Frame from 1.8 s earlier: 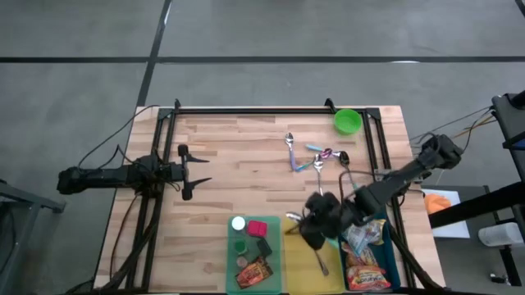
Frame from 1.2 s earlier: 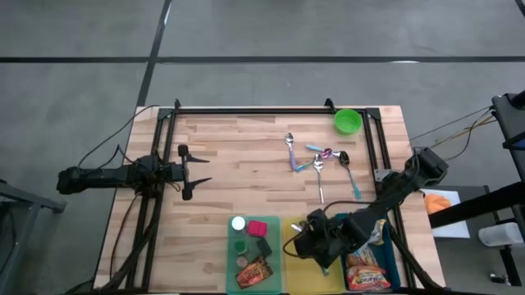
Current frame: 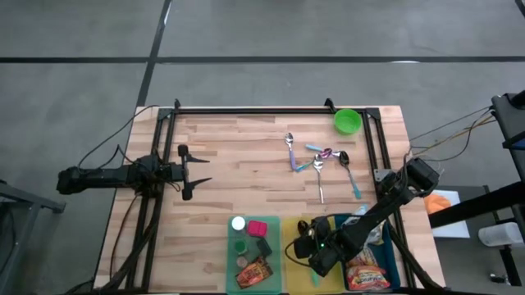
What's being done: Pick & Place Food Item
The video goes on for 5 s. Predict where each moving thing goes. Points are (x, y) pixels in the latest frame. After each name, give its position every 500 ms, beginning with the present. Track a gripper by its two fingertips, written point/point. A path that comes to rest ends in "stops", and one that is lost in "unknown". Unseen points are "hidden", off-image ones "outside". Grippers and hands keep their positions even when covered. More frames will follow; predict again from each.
robot's right gripper: (305, 243)/(311, 242) (303, 243)/(309, 241) (300, 209)/(304, 203) (294, 167)/(295, 165) (289, 154)/(290, 153) (289, 154)/(290, 153) (290, 150)/(294, 147) (286, 148)/(293, 144) (284, 148)/(291, 145) (285, 149)/(293, 145) (285, 154)/(292, 151)

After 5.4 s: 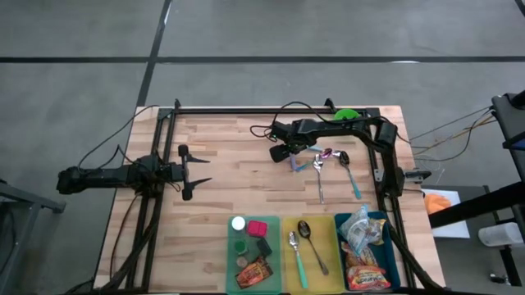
purple-handled spoon: (291, 152) (292, 151) (292, 151) (291, 148) (283, 159) (293, 192) (308, 229) (316, 251) (314, 249) stops
robot's right gripper: (286, 154)/(293, 151) (290, 153)/(291, 152) (290, 153)/(291, 152) (288, 150)/(290, 150) (281, 157)/(282, 156) (286, 193)/(287, 191) (303, 231)/(304, 230) (311, 243)/(313, 242) (313, 248)/(315, 247) (310, 249)/(313, 247) (308, 250)/(315, 246)

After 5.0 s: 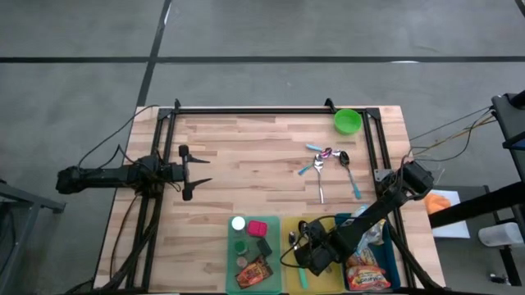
robot's right gripper: (308, 250)/(315, 246) (306, 248)/(311, 243) (298, 217)/(303, 211) (294, 173)/(299, 167) (296, 152)/(302, 146) (301, 157)/(307, 152) (314, 164)/(321, 161) (314, 173)/(321, 172) (315, 176)/(321, 174) stops

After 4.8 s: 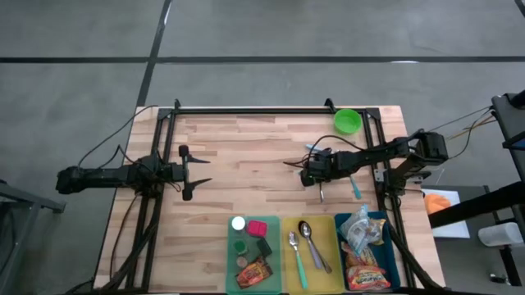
silver spoon: (319, 177) (318, 177) (318, 177) (307, 180) (294, 184) (301, 218) (308, 243) (312, 255) stops
robot's right gripper: (318, 177)/(321, 176) (319, 176)/(319, 176) (316, 175)/(317, 175) (307, 169)/(308, 169) (289, 180)/(290, 179) (291, 212)/(292, 211) (302, 242)/(303, 241) (306, 248)/(307, 248) (309, 250)/(310, 250) (310, 248)/(311, 248) (307, 248)/(313, 247)

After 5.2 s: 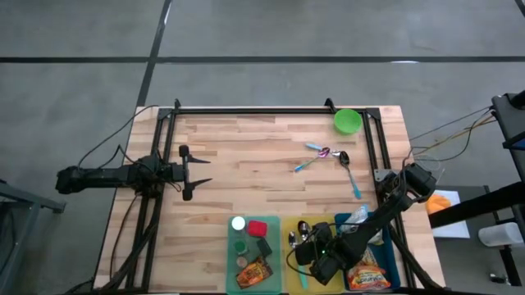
robot's right gripper: (307, 248)/(313, 247) (303, 243)/(309, 240) (296, 202)/(300, 196) (289, 156)/(293, 150) (286, 157)/(289, 151) (302, 159)/(307, 155) (328, 162)/(333, 159) (343, 173)/(350, 171) (344, 174)/(350, 173) stops

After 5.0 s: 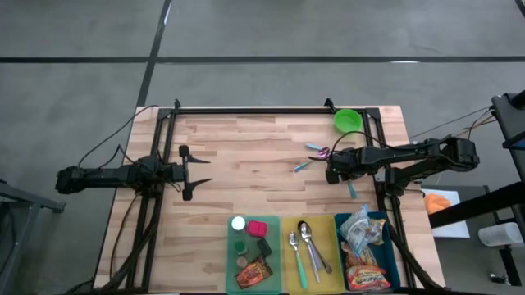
large teal-handled spoon: (347, 175) (347, 175) (334, 169) (319, 178) (312, 207) (309, 225) (310, 237) (311, 249) (312, 255) stops
robot's right gripper: (345, 175)/(346, 174) (346, 174)/(346, 174) (332, 167)/(333, 166) (314, 173)/(315, 173) (308, 203)/(308, 203) (304, 241)/(304, 241) (309, 249)/(310, 249) (311, 247)/(312, 247) (308, 248)/(313, 246) (306, 248)/(313, 246) (305, 233)/(311, 229)

